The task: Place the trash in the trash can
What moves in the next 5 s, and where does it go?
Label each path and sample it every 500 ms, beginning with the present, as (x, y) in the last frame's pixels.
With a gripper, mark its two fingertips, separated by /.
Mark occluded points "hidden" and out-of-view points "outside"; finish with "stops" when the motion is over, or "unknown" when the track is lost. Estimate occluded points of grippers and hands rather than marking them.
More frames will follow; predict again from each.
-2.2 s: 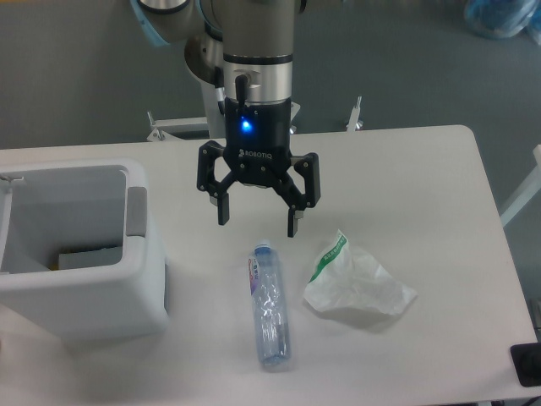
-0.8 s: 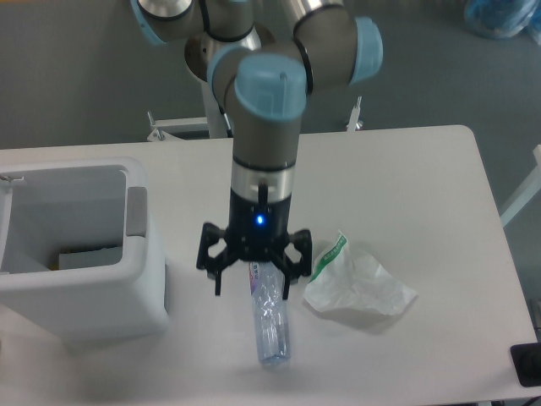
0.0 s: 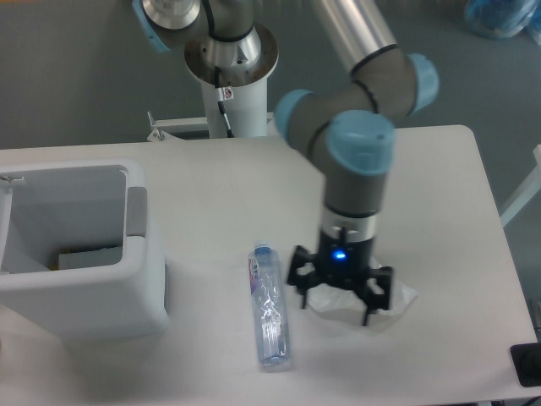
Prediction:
white plastic wrapper with green stripe: (355, 283) (355, 283) (355, 283) (355, 283) (355, 283) (353, 285) (341, 299) (337, 286) (323, 271) (226, 232) (140, 171)
gripper: (350, 319)/(294, 306) (417, 333)/(370, 304) (429, 343)/(389, 308) (401, 334)/(368, 298) (392, 330)/(363, 293) (382, 329)/(361, 300) (374, 315)/(374, 315) (382, 280)/(382, 280) (376, 230)/(376, 230) (283, 193)/(283, 193) (190, 116)/(190, 116)

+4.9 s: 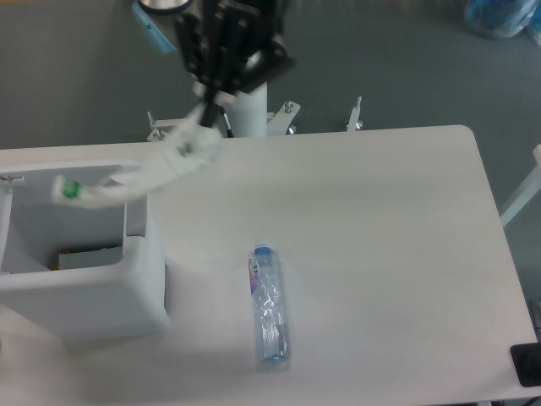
white plastic wrapper with green stripe: (145, 171) (97, 176) (76, 188) (55, 209) (46, 229) (42, 235) (77, 254) (86, 258) stops
gripper: (201, 123)/(201, 123) (131, 134)/(131, 134) (113, 152)/(113, 152) (85, 183)/(85, 183) (67, 203)/(67, 203) (64, 209)/(64, 209) (81, 211)/(54, 182) (117, 197)/(61, 161) (251, 195)/(180, 174) (321, 223)/(263, 218) (320, 286)/(268, 286)

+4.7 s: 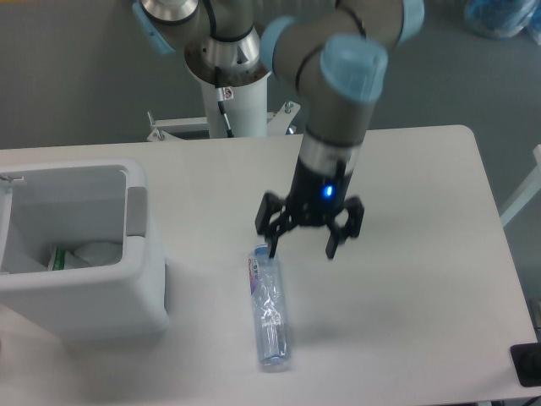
clear plastic bottle: (270, 306) (270, 306) (270, 306) (270, 306) (270, 306) (270, 306) (271, 306) (271, 306) (276, 306) (280, 305) (274, 291)
gripper: (333, 251)/(279, 251) (313, 302)/(262, 300) (304, 331)/(255, 328) (309, 334)/(260, 332) (302, 339)/(254, 337) (299, 340)/(252, 338) (300, 342)/(253, 341) (295, 342)/(258, 342) (295, 342)/(260, 342) (298, 341)/(264, 341) (317, 327)/(280, 329)

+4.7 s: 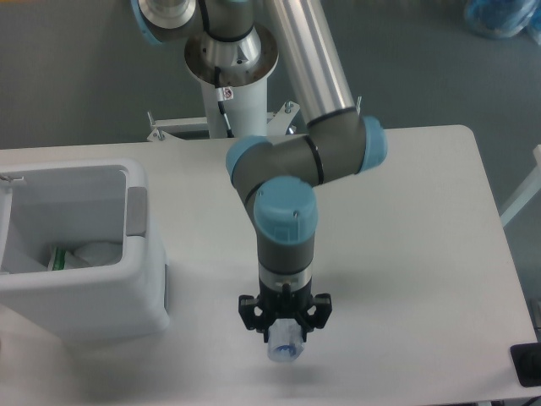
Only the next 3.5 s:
clear plastic bottle: (281, 304) (268, 280) (255, 255) (164, 220) (72, 207) (53, 219) (75, 240) (84, 260)
gripper: (301, 338)/(267, 339) (336, 313)/(294, 316) (298, 283)/(243, 278) (181, 242)/(122, 227) (59, 218)/outside (14, 238)/outside (34, 240)/outside (131, 253)/(51, 224)

